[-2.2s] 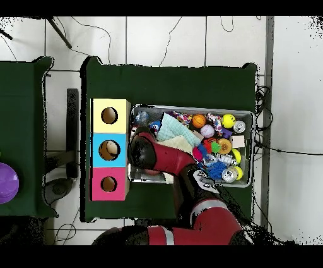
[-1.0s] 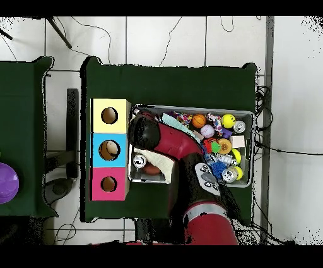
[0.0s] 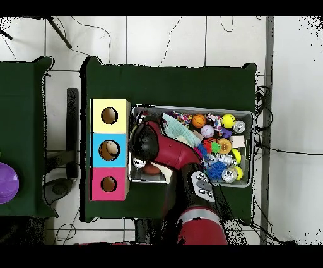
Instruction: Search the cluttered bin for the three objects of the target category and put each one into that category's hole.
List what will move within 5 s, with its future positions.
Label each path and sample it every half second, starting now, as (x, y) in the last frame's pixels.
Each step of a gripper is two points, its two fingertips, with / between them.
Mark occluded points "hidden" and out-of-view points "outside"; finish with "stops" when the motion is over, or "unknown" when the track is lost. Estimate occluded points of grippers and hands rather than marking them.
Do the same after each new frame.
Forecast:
gripper: (152, 112)/(161, 115) (146, 117)/(155, 119) (149, 114)/(158, 116) (150, 112)/(159, 114) (150, 113)/(159, 116) (139, 111)/(149, 114) (136, 110)/(145, 113) (146, 106)/(155, 110) (150, 105)/(159, 109) (137, 107)/(146, 111) (143, 106)/(152, 109)

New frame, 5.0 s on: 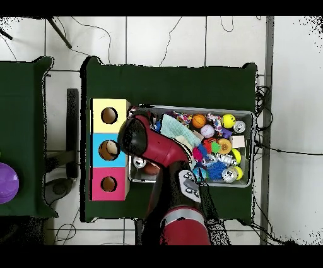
gripper: (144, 106)/(153, 109) (144, 107)/(153, 111) (140, 110)/(150, 113) (144, 109)/(153, 112) (144, 108)/(153, 112) (144, 108)/(153, 112) (144, 107)/(153, 111) (144, 107)/(153, 110) (144, 95)/(154, 99) (145, 88)/(155, 91) (146, 90)/(155, 94)

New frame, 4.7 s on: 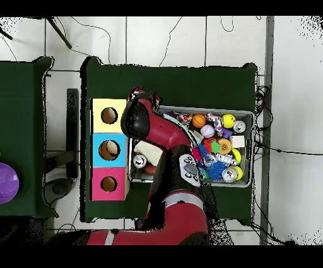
gripper: (146, 88)/(155, 91) (145, 93)/(155, 96) (145, 99)/(155, 103) (146, 97)/(156, 100) (147, 95)/(157, 98) (147, 95)/(156, 98) (145, 98)/(155, 102) (140, 104)/(149, 108) (138, 109)/(147, 113) stops

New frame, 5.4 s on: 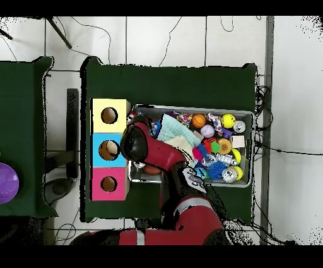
gripper: (139, 110)/(148, 113) (139, 109)/(149, 112) (139, 110)/(148, 113) (136, 110)/(146, 113) (137, 114)/(146, 117) (141, 115)/(150, 118) stops

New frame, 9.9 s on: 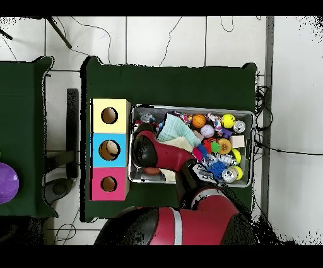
mint green cloth: (178, 130) (178, 130) (178, 130) (179, 130) (179, 130) (179, 130) (182, 130) stops
blue patterned sock: (158, 129) (158, 129) (158, 129) (160, 128) (160, 128) (161, 128) (166, 127) (173, 127) (172, 127) (167, 127) (167, 127)
gripper: (143, 117)/(152, 119) (143, 117)/(152, 118) (143, 117)/(152, 118) (149, 116)/(149, 116) (149, 116)/(149, 116) (149, 115)/(149, 115) (154, 114)/(154, 114) (162, 113)/(162, 113) (161, 113)/(161, 113) (149, 117)/(149, 117) (151, 116)/(151, 116)

